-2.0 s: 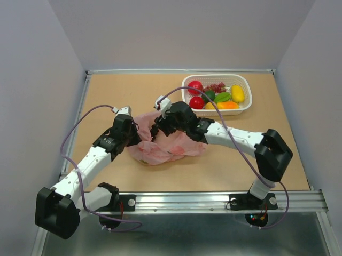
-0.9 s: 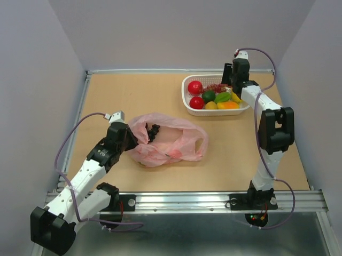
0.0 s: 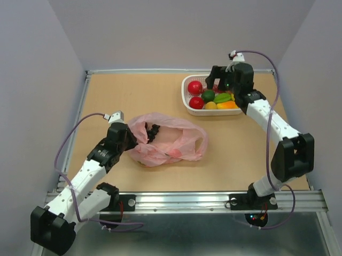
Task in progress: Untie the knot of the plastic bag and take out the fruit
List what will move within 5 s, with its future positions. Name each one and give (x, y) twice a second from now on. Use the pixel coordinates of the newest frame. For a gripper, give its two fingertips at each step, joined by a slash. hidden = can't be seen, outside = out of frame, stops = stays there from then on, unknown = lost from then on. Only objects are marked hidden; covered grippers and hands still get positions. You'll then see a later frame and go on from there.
pink plastic bag: (167, 140) (178, 132) (175, 140) (171, 146) (170, 151) (171, 148) (171, 148) (172, 149) (170, 145) (168, 142) (166, 139)
bunch of black grapes: (152, 132) hidden (161, 140) (160, 143) (159, 148) (159, 145) (160, 144) (161, 144) (162, 140) (164, 136) (167, 132)
robot's left gripper: (135, 138)/(135, 138) (165, 122)/(165, 122) (146, 148)/(146, 148) (142, 152)/(142, 152) (143, 154)/(143, 154) (143, 153)/(143, 153) (143, 152)/(143, 152) (144, 151)/(144, 151) (145, 152)/(145, 152) (140, 149)/(140, 149) (136, 140)/(136, 140)
robot's right gripper: (205, 80)/(221, 79) (190, 106)/(204, 100) (181, 117)/(193, 109) (163, 153)/(171, 145) (165, 173)/(171, 165) (156, 156)/(166, 144) (157, 143)/(166, 138) (160, 143)/(173, 142) (156, 134)/(166, 134) (164, 135)/(164, 135) (165, 123)/(165, 123)

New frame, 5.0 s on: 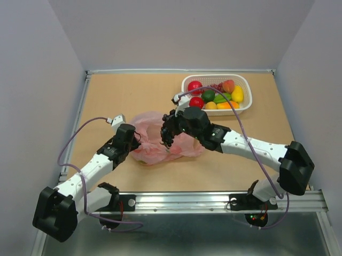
pink plastic bag: (166, 139) (167, 137) (167, 137) (166, 137) (165, 136) (163, 132) (172, 134) (177, 137) (176, 138) (174, 137) (173, 137)
bunch of black grapes: (167, 132) (182, 87) (220, 82) (220, 94) stops
robot's left gripper: (136, 140)/(136, 140) (136, 140)/(136, 140) (134, 140)/(134, 140) (126, 135)/(142, 128) (125, 131)/(143, 126) (136, 124)/(136, 124) (161, 112)/(161, 112) (149, 136)/(149, 136) (153, 129)/(153, 129) (154, 126)/(154, 126) (155, 125)/(155, 125)
robot's right gripper: (165, 121)/(165, 121) (184, 77)/(184, 77) (220, 73)/(221, 73) (214, 74)/(230, 76) (213, 86)/(228, 87) (210, 97)/(224, 97) (211, 97)/(225, 96) (185, 126)/(196, 117) (171, 150)/(180, 140) (172, 133)/(184, 123) (174, 136)/(185, 126)

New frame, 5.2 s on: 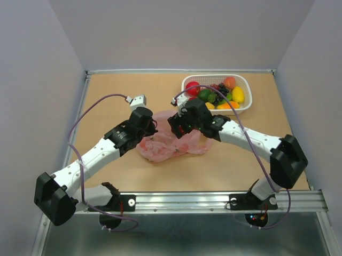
pink plastic bag: (173, 137) (173, 133) (171, 134) (171, 135) (171, 136) (169, 136) (169, 134) (165, 133) (155, 128) (146, 124) (123, 118)
dark maroon round fruit: (181, 130) hidden hidden hidden hidden hidden hidden (169, 119) (173, 113) (178, 106) (204, 89)
robot's left gripper: (154, 125)/(154, 125) (155, 117)/(155, 117) (157, 120)/(157, 120) (158, 125)/(158, 125) (153, 129)/(153, 129) (152, 125)/(152, 125) (156, 125)/(156, 125) (156, 128)/(156, 128) (147, 124)/(147, 124) (131, 112)/(131, 112) (100, 100)/(100, 100)
robot's right gripper: (172, 131)/(183, 120) (167, 137)/(177, 127) (170, 131)/(182, 121) (171, 129)/(183, 120) (174, 121)/(174, 121) (165, 129)/(177, 122) (162, 122)/(178, 119) (165, 119)/(175, 118) (163, 125)/(173, 123) (166, 117)/(176, 111) (207, 87)/(219, 87)

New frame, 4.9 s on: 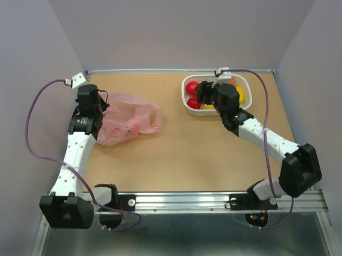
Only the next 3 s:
pink plastic bag: (126, 118) (116, 118) (129, 132) stops
dark maroon round fruit: (202, 91) (210, 84) (212, 89) stops
robot's left gripper: (100, 101)/(100, 101) (103, 112)/(103, 112) (92, 120)/(105, 111) (86, 102)/(107, 94) (64, 134)/(84, 123) (61, 155)/(79, 142) (67, 162)/(83, 149)
robot's right gripper: (196, 90)/(208, 89) (206, 82)/(217, 83) (204, 84)/(219, 86) (231, 72)/(251, 75) (260, 104)/(280, 107) (267, 125)/(288, 127) (269, 135)/(289, 136)

